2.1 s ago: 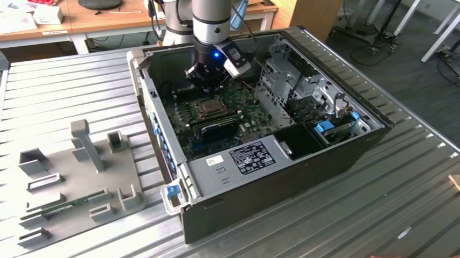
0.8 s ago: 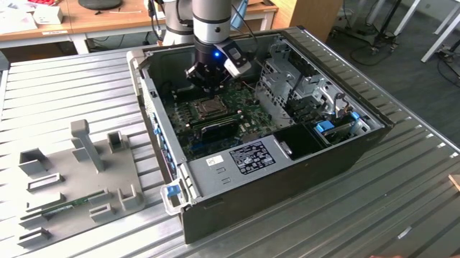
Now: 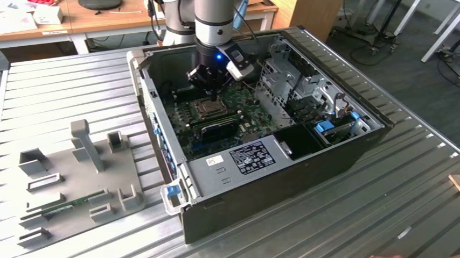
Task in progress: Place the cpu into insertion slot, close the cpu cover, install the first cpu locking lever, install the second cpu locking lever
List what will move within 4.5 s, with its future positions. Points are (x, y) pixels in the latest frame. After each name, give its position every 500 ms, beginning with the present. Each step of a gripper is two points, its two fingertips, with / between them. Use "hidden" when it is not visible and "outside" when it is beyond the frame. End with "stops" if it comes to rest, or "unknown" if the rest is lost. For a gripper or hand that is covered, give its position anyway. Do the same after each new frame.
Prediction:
gripper: (214, 98)/(214, 98) (215, 99)/(215, 99) (216, 101)/(216, 101) (217, 102)/(217, 102) (218, 103)/(218, 103) (216, 104)/(216, 104) (213, 106)/(213, 106) (211, 107)/(211, 107) (210, 109)/(209, 109) (207, 110)/(207, 110)

